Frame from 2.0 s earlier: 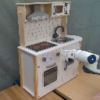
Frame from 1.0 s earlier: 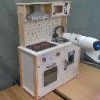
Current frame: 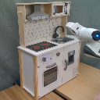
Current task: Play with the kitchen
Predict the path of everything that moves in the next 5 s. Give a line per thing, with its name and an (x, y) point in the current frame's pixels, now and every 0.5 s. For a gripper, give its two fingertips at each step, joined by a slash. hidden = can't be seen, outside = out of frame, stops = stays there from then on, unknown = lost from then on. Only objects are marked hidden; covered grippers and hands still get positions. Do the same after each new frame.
gripper: (68, 28)/(73, 34) (67, 26)/(72, 33) (66, 23)/(70, 31) (65, 24)/(68, 32) (64, 26)/(67, 34) (64, 29)/(66, 37) (64, 33)/(65, 40) (64, 33)/(65, 40) (64, 33)/(65, 38) (64, 34)/(65, 39) (65, 36)/(66, 40)

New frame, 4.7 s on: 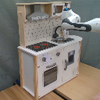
small silver metal pot: (61, 42) (61, 42) (61, 42) (61, 42) (61, 42) (61, 42) (61, 42) (61, 41) (61, 39) (61, 37) (60, 36)
gripper: (64, 35)/(65, 39) (65, 36)/(66, 40) (63, 36)/(64, 40) (61, 37)/(62, 41) (59, 39)/(60, 43) (59, 42)/(61, 45) (60, 44)/(60, 44) (60, 44)/(60, 44) (60, 40)/(60, 40) (63, 38)/(63, 38) (62, 38)/(62, 38)

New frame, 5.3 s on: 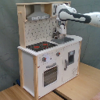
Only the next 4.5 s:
small silver metal pot: (58, 36) (54, 36) (50, 36) (47, 36) (44, 36) (42, 39) (40, 43) (38, 43) (38, 44) (38, 44)
gripper: (61, 37)/(61, 37) (57, 36)/(57, 36) (52, 38)/(52, 38) (49, 38)/(49, 38) (46, 38)/(46, 38) (44, 41)/(44, 41) (42, 45)/(42, 45) (40, 46)/(40, 46) (38, 44)/(41, 48) (38, 38)/(41, 42)

